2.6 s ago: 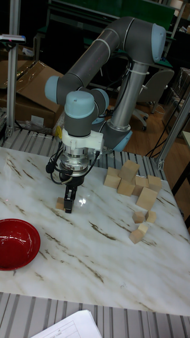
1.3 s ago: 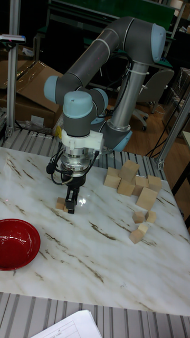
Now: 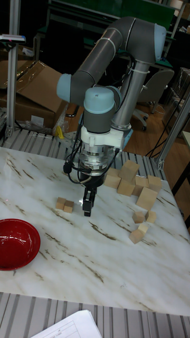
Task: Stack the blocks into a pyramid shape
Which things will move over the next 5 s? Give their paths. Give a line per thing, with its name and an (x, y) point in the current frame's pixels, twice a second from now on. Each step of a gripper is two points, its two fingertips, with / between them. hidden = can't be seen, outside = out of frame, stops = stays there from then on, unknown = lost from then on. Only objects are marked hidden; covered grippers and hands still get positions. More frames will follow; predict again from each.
black two-finger gripper: (87, 215)/(90, 206) (94, 220)/(98, 210) (102, 224)/(106, 214) (103, 224)/(108, 214) (103, 223)/(108, 213) (102, 217)/(108, 208) (102, 213)/(107, 205) (103, 214)/(107, 207) (104, 214)/(107, 210) (105, 216)/(106, 213) (105, 222)/(107, 220)

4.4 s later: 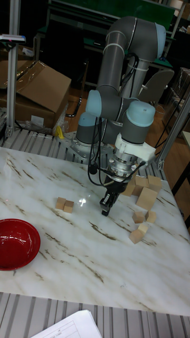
black two-finger gripper: (105, 214)/(106, 212) (105, 221)/(107, 219) (106, 224)/(107, 222) (108, 222)/(110, 220) (111, 216)/(113, 214) (115, 210)/(117, 208) (120, 206)/(122, 204) (127, 205)/(128, 204) (129, 205)/(131, 203) (130, 204)/(132, 202) (134, 204)/(136, 203)

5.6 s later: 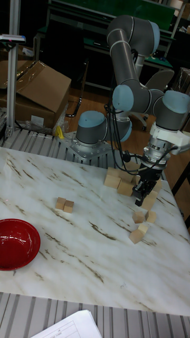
black two-finger gripper: (138, 205)/(140, 203) (138, 206)/(140, 205) (139, 206)/(141, 205) (140, 206)/(142, 204) (141, 205)/(143, 204) (139, 204)/(141, 203) (138, 204)/(140, 203) (138, 206)/(140, 205) (138, 208)/(140, 207) (139, 210)/(141, 208) (141, 211)/(144, 210)

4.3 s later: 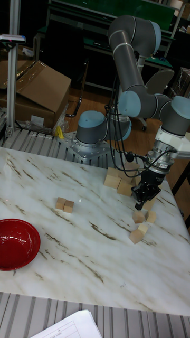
black two-finger gripper: (138, 209)/(140, 208) (140, 211)/(143, 209) (143, 212)/(145, 211) (145, 213)/(147, 212) (142, 213)/(147, 212) (139, 213)/(147, 211) (138, 216)/(147, 213) (137, 218)/(147, 215) (136, 219)/(146, 215) (135, 220)/(145, 216) (135, 220)/(144, 216)

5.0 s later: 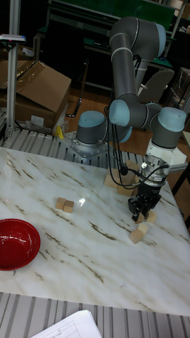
small wooden cube: (139, 218) (138, 217) (138, 215) (136, 211) (134, 207) (133, 204) (133, 204) (132, 204) (133, 206) (125, 205) (115, 203)
black two-finger gripper: (135, 220)/(144, 216) (134, 219)/(143, 215) (134, 217)/(143, 212) (132, 213)/(141, 209) (130, 209)/(139, 205) (129, 206)/(137, 202) (128, 206)/(138, 202) (128, 206)/(138, 203) (128, 208)/(138, 206) (120, 207)/(130, 205) (110, 205)/(120, 203)

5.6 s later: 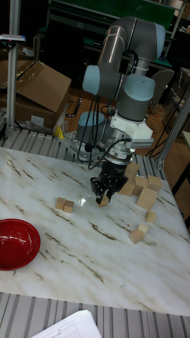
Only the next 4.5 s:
small wooden cube: (103, 201) (94, 200) (87, 201) (84, 202) (81, 204) (82, 203) (82, 202) (80, 202) (79, 202) (78, 203)
black two-finger gripper: (98, 203)/(108, 201) (89, 202)/(99, 200) (84, 203)/(92, 199) (82, 205)/(88, 199) (81, 207)/(84, 199) (82, 206)/(85, 198) (83, 205)/(85, 198) (81, 205)/(83, 198) (79, 205)/(81, 198) (79, 206)/(80, 198)

